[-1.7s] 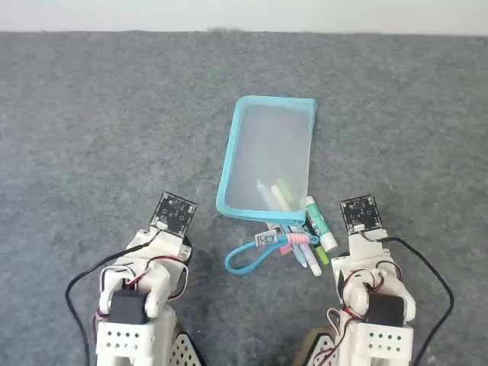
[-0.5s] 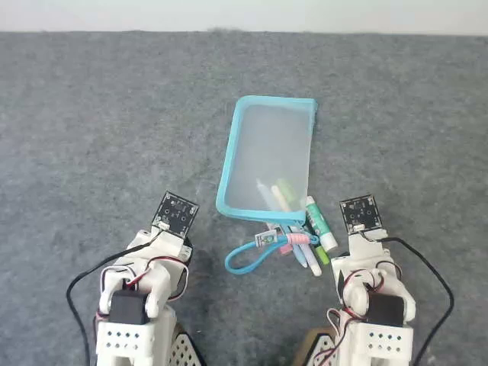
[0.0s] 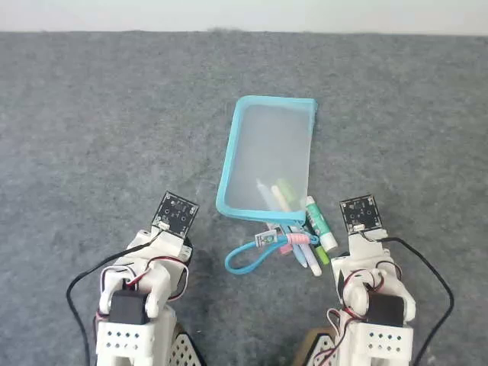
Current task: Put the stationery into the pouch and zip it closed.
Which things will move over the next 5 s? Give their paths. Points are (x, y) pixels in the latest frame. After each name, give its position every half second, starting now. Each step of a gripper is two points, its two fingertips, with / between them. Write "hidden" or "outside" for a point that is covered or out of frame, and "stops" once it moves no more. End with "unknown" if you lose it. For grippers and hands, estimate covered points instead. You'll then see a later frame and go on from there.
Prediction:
right gripper: (358, 249)/(352, 250) (358, 249)/(352, 250) (358, 249)/(352, 250) (358, 249)/(352, 250) (358, 249)/(352, 250) (358, 249)/(352, 250) (358, 249)/(352, 250) (358, 249)/(352, 250) (358, 249)/(352, 250) (354, 249)/(347, 251) (346, 249)/(339, 251)

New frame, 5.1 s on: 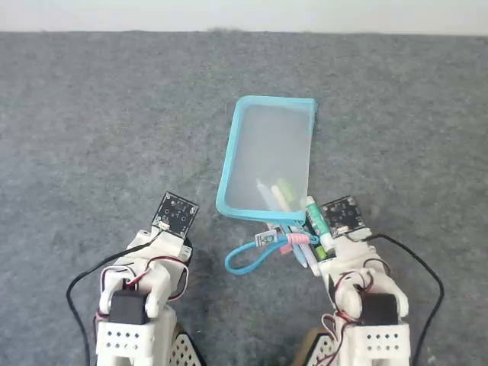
translucent pouch with blue trim: (268, 159) (268, 159) (268, 159) (268, 159) (268, 159) (271, 157) (278, 154) (280, 153) (280, 153) (279, 151) (275, 148)
left gripper: (171, 243)/(177, 246) (168, 213)/(180, 216) (167, 193)/(183, 197) (170, 211)/(185, 216) stops
right gripper: (344, 249)/(338, 252) (343, 231)/(336, 233) (335, 215)/(326, 219) (306, 216)/(291, 218) (310, 223)/(294, 223) (318, 227)/(304, 225) (336, 225)/(323, 221) (340, 222)/(328, 218) (339, 219)/(328, 215) (340, 214)/(328, 211) (344, 204)/(330, 205)

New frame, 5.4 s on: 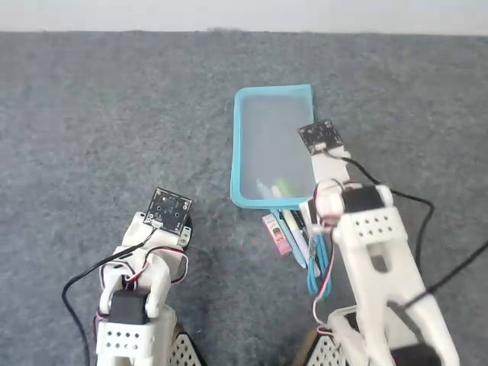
translucent pouch with blue trim: (275, 148) (275, 148) (280, 147) (279, 147) (278, 147) (279, 145) (281, 142) (281, 142) (281, 140) stops
green and black highlighter: (303, 222) (303, 222) (303, 222) (308, 219) (313, 216) (320, 214) (328, 214) stops
left gripper: (170, 211)/(185, 216) (170, 211)/(185, 216) (170, 211)/(185, 216) (170, 211)/(185, 216) (170, 211)/(185, 216) (170, 211)/(185, 216) (170, 211)/(185, 216) (170, 211)/(185, 216) (170, 208)/(185, 212) (170, 204)/(186, 209) (175, 188)/(197, 194)
right gripper: (335, 197)/(321, 202) (322, 186)/(308, 191) (332, 189)/(319, 192) (330, 197)/(317, 200) (327, 205)/(316, 207) (327, 204)/(317, 206) (329, 197)/(321, 200) (326, 191)/(321, 193) (334, 183)/(329, 185) (342, 176)/(336, 177) (339, 170)/(334, 172)

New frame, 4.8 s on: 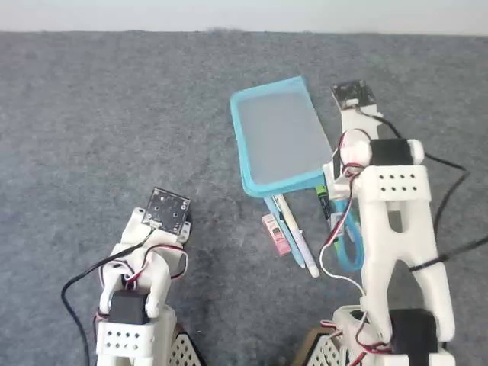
translucent pouch with blue trim: (281, 137) (274, 141) (267, 143) (258, 142) (251, 147) (254, 142) (246, 129) (227, 145) (237, 151) (236, 156) (233, 154)
left gripper: (170, 202)/(186, 207) (183, 167)/(214, 175) (189, 149)/(228, 158) (182, 156)/(220, 162) (169, 155)/(208, 157) (170, 157)/(209, 159) (170, 165)/(209, 167) (147, 157)/(188, 156) (175, 167)/(214, 179) (198, 183)/(237, 202) (205, 184)/(245, 204)
right gripper: (346, 171)/(341, 172) (328, 169)/(323, 171) (303, 170)/(298, 173) (267, 174)/(262, 178) (248, 181)/(244, 186) (268, 172)/(263, 176) (273, 158)/(268, 162) (257, 184)/(253, 188) (267, 197)/(263, 201) (258, 197)/(254, 200) (252, 197)/(249, 201)

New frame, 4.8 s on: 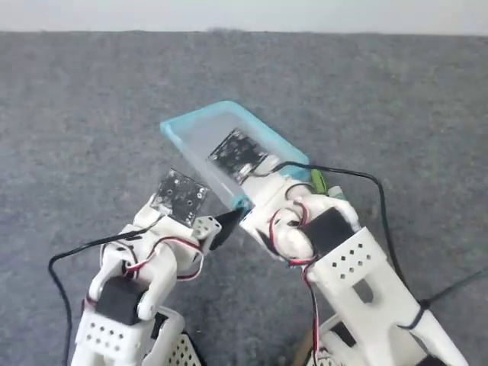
translucent pouch with blue trim: (233, 155) (233, 153) (234, 153) (219, 144) (219, 144) (219, 144) (219, 144) (224, 140) (232, 131) (234, 136) (232, 143)
left gripper: (204, 188)/(245, 207) (207, 178)/(246, 198) (207, 180)/(247, 201) (181, 167)/(220, 181) (149, 156)/(191, 161) (114, 155)/(159, 151) (85, 153)/(133, 143) (103, 151)/(151, 147) (156, 164)/(203, 172) (185, 176)/(229, 194) (187, 179)/(230, 195)
right gripper: (252, 197)/(249, 201) (252, 197)/(249, 201) (256, 196)/(252, 200) (267, 209)/(258, 219) (254, 213)/(246, 223) (241, 213)/(234, 222) (231, 212)/(224, 219) (241, 197)/(236, 201) (257, 176)/(252, 180) (261, 177)/(256, 181) (252, 189)/(248, 193)

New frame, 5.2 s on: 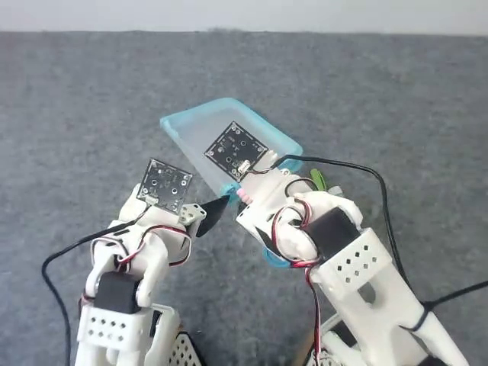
translucent pouch with blue trim: (231, 146) (231, 147) (231, 147) (229, 146) (233, 153) (233, 151) (231, 147) (229, 143) (231, 140) (257, 144) (291, 154)
left gripper: (188, 181)/(230, 195) (188, 180)/(230, 194) (199, 179)/(239, 197) (190, 178)/(231, 194) (198, 180)/(237, 199) (199, 179)/(238, 198) (192, 173)/(233, 189) (186, 166)/(228, 180) (178, 163)/(222, 174) (168, 162)/(213, 170) (161, 162)/(206, 169)
right gripper: (249, 194)/(245, 197) (249, 195)/(246, 199) (249, 195)/(246, 199) (252, 199)/(248, 203) (255, 200)/(251, 204) (256, 200)/(252, 204) (260, 202)/(256, 206) (263, 205)/(259, 209) (274, 202)/(270, 206) (288, 197)/(283, 202) (294, 196)/(290, 201)

